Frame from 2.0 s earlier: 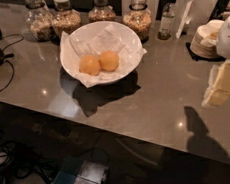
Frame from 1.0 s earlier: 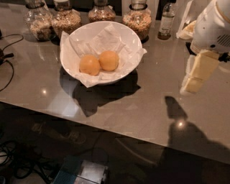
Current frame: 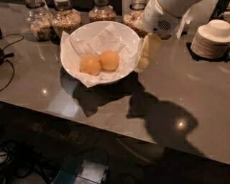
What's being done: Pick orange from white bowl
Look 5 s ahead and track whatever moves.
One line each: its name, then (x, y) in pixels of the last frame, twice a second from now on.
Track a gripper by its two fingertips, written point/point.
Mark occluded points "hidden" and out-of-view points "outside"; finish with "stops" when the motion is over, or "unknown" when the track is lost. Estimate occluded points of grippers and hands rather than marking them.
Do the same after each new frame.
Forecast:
orange: (109, 61) (109, 61) (109, 61) (109, 61) (109, 61) (109, 61) (109, 61) (109, 61) (112, 62) (114, 60) (114, 55)
robot gripper with yellow fingers: (138, 70)/(135, 26) (121, 66)/(116, 24) (111, 64)/(105, 23) (111, 62)/(107, 22) (112, 65)/(107, 30) (112, 70)/(106, 39) (110, 75)/(105, 45) (108, 76)/(105, 53) (110, 74)/(108, 54) (112, 71)/(110, 53) (112, 68)/(110, 47)

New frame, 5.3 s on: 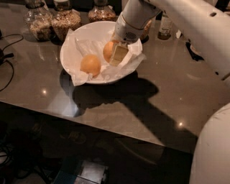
orange: (114, 52) (113, 59) (112, 66) stops
robot gripper with yellow fingers: (112, 65)/(109, 44) (110, 65)/(107, 44) (107, 66)/(105, 45) (106, 60)/(104, 47) (108, 67)/(103, 38) (109, 66)/(105, 41) (109, 68)/(106, 45) (108, 71)/(107, 49) (108, 74)/(107, 53) (108, 76)/(109, 56) (107, 76)/(110, 56)

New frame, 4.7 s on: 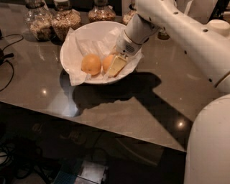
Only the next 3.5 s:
orange: (112, 65) (114, 64) (117, 61) (124, 50) (133, 38) (146, 41) (152, 54) (146, 63)
robot gripper with yellow fingers: (107, 76)/(110, 56) (109, 75)/(111, 55) (112, 72)/(114, 52) (119, 61)/(119, 40) (128, 53)/(128, 27) (139, 59)/(136, 28) (144, 76)/(140, 37) (141, 86)/(131, 46)

